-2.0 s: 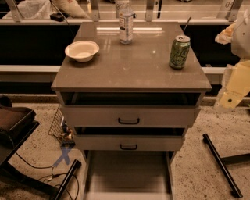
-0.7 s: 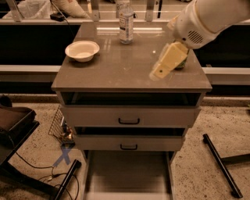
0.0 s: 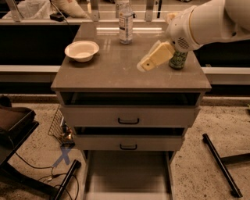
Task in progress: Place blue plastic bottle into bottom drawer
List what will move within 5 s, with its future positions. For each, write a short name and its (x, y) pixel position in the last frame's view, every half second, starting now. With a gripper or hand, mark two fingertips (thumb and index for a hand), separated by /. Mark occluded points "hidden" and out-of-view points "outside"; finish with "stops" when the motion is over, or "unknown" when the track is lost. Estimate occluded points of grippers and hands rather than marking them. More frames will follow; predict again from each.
robot gripper with yellow fingers: (140, 68)/(164, 17) (138, 62)/(165, 11) (128, 52)/(157, 5) (114, 37)/(143, 0) (104, 27)/(132, 0) (104, 27)/(132, 0) (104, 27)/(135, 1) (106, 23)/(138, 1) (110, 19)/(132, 5) (113, 16)/(127, 8) (112, 16)/(127, 8)

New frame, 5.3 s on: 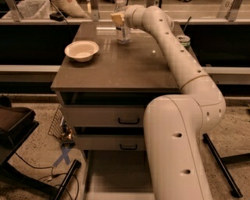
clear plastic bottle with blue label: (122, 22) (125, 16) (134, 9) (158, 6) (163, 16) (165, 35) (184, 61) (200, 64) (195, 81) (181, 104) (167, 127)
robot gripper with yellow fingers: (111, 16)/(126, 8) (114, 8)/(130, 2) (126, 0)/(141, 0) (147, 0)/(167, 0) (151, 7)/(174, 1) (150, 26)/(175, 12) (170, 53)/(198, 41) (186, 57)/(216, 45) (183, 74)/(210, 62) (170, 99)/(193, 86) (157, 123)/(177, 110)
bystander's hand: outside outside outside outside outside outside (70, 3)/(77, 5) (71, 7)/(80, 10) (72, 8)/(81, 12) stops

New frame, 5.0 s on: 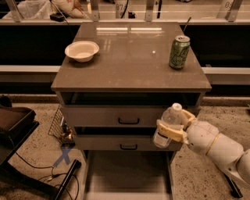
clear plastic bottle with blue label: (167, 127) (161, 134) (151, 141) (134, 160) (122, 168) (116, 170) (114, 169) (109, 171) (105, 173) (105, 173) (102, 174)
robot gripper with yellow fingers: (157, 123)/(177, 110) (151, 132)/(170, 118) (142, 139)/(159, 125) (125, 161)/(137, 145) (113, 171)/(121, 155) (107, 174)/(113, 158) (105, 173)/(111, 158) (102, 175)/(106, 161) (98, 177)/(101, 164) (98, 177)/(101, 164) (95, 179)/(98, 165)
bystander's hand: (73, 9)/(82, 12) (74, 10)/(82, 12) (74, 11)/(82, 13) (76, 11)/(83, 11) (78, 10)/(84, 11) stops

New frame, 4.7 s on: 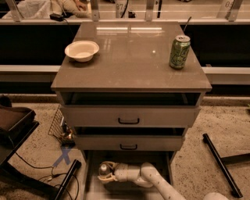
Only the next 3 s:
clear plastic bottle with blue label: (105, 173) (101, 175) (99, 177) stops
robot gripper with yellow fingers: (98, 177)/(101, 164) (95, 179)/(97, 166) (92, 182)/(95, 168) (92, 182)/(94, 169) (92, 182)/(94, 169) (93, 185)/(95, 167) (97, 195)/(99, 159)

